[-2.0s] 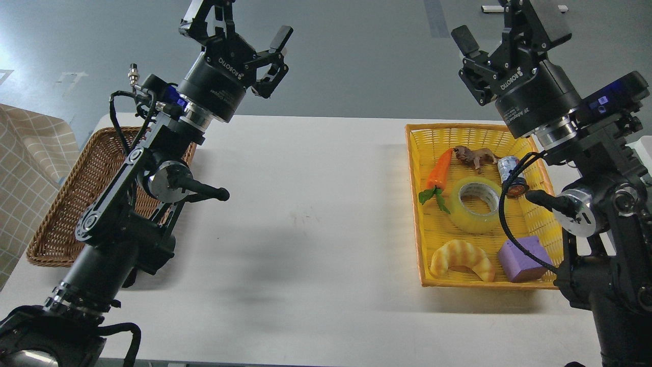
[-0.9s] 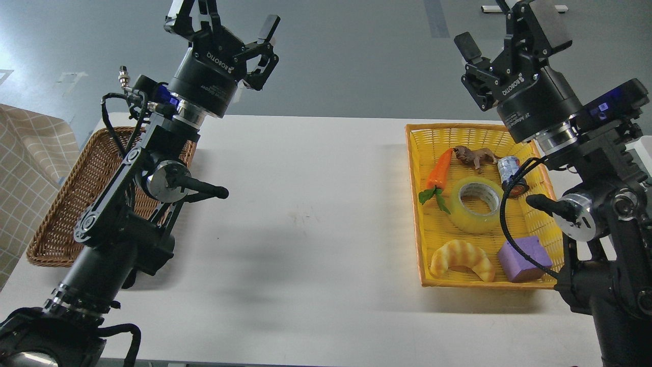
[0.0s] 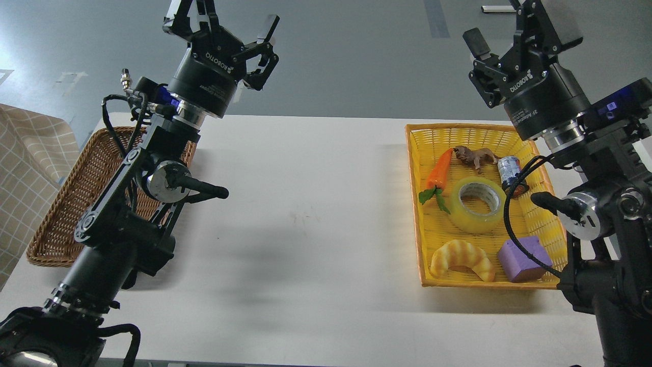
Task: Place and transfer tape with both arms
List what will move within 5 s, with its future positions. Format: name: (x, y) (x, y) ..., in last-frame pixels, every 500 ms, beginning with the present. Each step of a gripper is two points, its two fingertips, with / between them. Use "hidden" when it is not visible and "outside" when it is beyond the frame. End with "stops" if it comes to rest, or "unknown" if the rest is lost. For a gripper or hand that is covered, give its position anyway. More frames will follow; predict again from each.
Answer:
robot's left gripper: outside/(271, 14) outside/(278, 16) outside/(272, 15) outside/(272, 17) outside/(262, 16) outside/(251, 16) outside/(250, 21) outside/(247, 23) stops
robot's right gripper: outside/(472, 27) outside/(474, 26) outside/(493, 15) (515, 76)/(543, 89) (498, 129)/(536, 124) (494, 163)/(529, 165) (498, 178)/(534, 178) (487, 192)/(523, 188) (481, 199)/(514, 195) (484, 196)/(502, 194) (487, 196)/(496, 195)

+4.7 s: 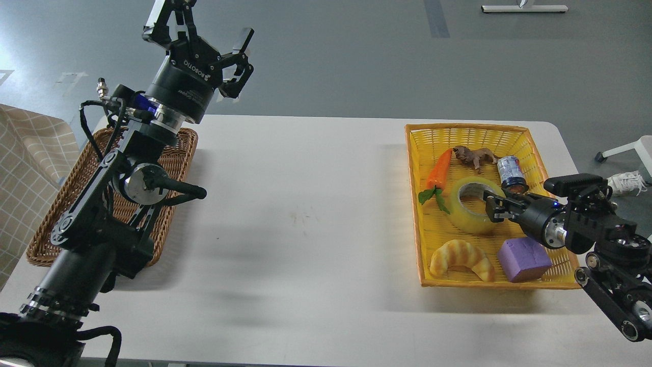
yellow tape roll: (477, 205) (482, 188) (486, 172) (426, 138) (335, 146) (347, 179) (345, 185) (343, 190) (340, 193) (340, 199) (340, 200)
robot's left gripper: outside/(245, 27) outside/(244, 27) outside/(245, 28) outside/(245, 28) outside/(244, 28) outside/(242, 26) outside/(240, 27) outside/(240, 27) outside/(237, 27) outside/(235, 30) outside/(230, 38)
robot's right gripper: (484, 195)/(496, 194) (491, 195)/(498, 194) (505, 167)/(510, 166) (440, 111)/(444, 109) (351, 125)/(354, 123) (356, 167)/(360, 165) (356, 173)/(359, 171) (353, 178)/(360, 174) (346, 183)/(362, 175) (338, 174)/(365, 163) (302, 75)/(333, 78)

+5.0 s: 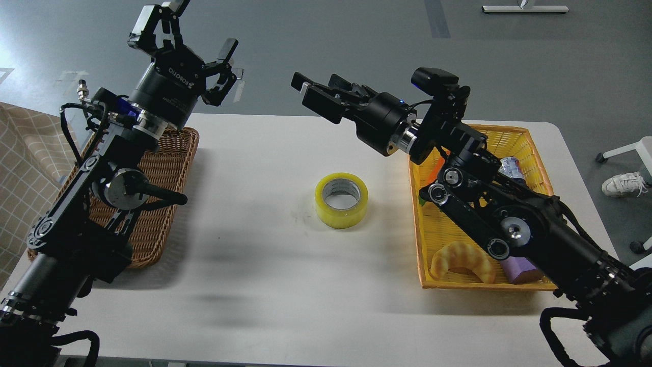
robot's left gripper: outside/(230, 38) outside/(246, 40) outside/(253, 31) (301, 26)/(297, 47) (343, 123)/(313, 121) (339, 175)/(309, 158) (339, 186)/(312, 162) (346, 186)/(321, 162) (345, 189)/(320, 165) (334, 180)/(308, 158) (335, 184)/(310, 161)
robot's right gripper: (299, 77)/(332, 80) (448, 8)/(432, 45) outside/(506, 17) outside/(525, 14) outside outside outside/(533, 13) outside/(533, 36) (598, 8)/(533, 50) (596, 17)/(533, 58) (591, 26)/(531, 66)

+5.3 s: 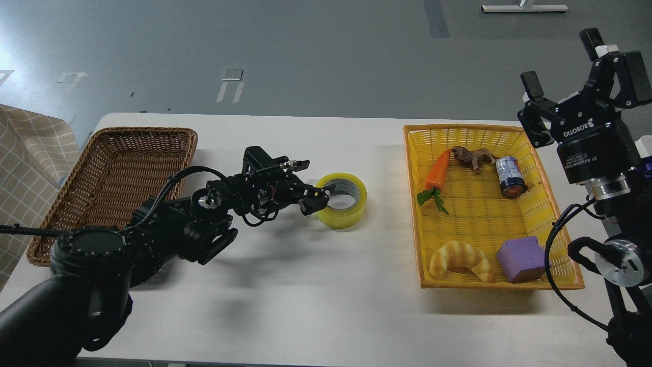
yellow tape roll: (340, 200) (340, 200) (338, 199) (338, 199) (336, 198) (334, 196) (335, 168) (263, 118) (158, 108) (113, 135) (113, 153)
robot's left gripper: (333, 186)/(311, 166) (332, 184)/(315, 169) (331, 181)/(316, 169) (330, 185)/(317, 173) (327, 183)/(321, 177) (323, 181)/(321, 179) (327, 152)/(324, 150) (269, 96)/(266, 94) (126, 90)/(120, 88) (81, 126)/(73, 124) (93, 134)/(79, 131)
robot's right gripper: (589, 29)/(530, 69) (583, 40)/(528, 78) (578, 45)/(526, 83) (577, 47)/(526, 85) (576, 51)/(526, 88) (576, 53)/(527, 90) (577, 52)/(528, 90) (577, 53)/(528, 90) (572, 51)/(525, 89) (560, 59)/(518, 95) (560, 61)/(519, 98)

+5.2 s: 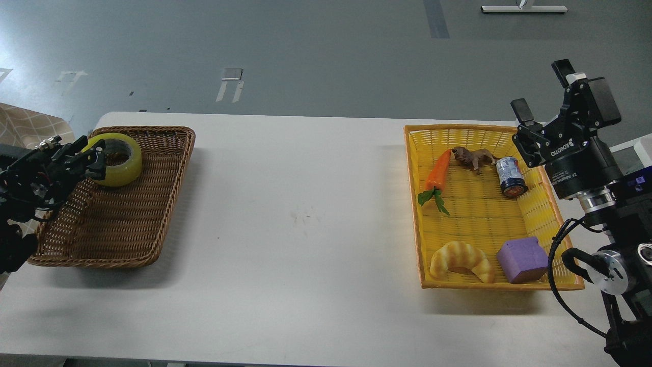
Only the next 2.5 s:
robot's left gripper: (109, 146)/(74, 140) (91, 99)/(47, 101) (147, 14)/(132, 44) outside/(274, 37) (310, 9)/(313, 54) outside/(290, 16)
robot's right gripper: (561, 61)/(519, 97) (560, 64)/(519, 100) (563, 57)/(521, 93) (563, 25)/(517, 65) outside/(485, 40) outside/(464, 36)

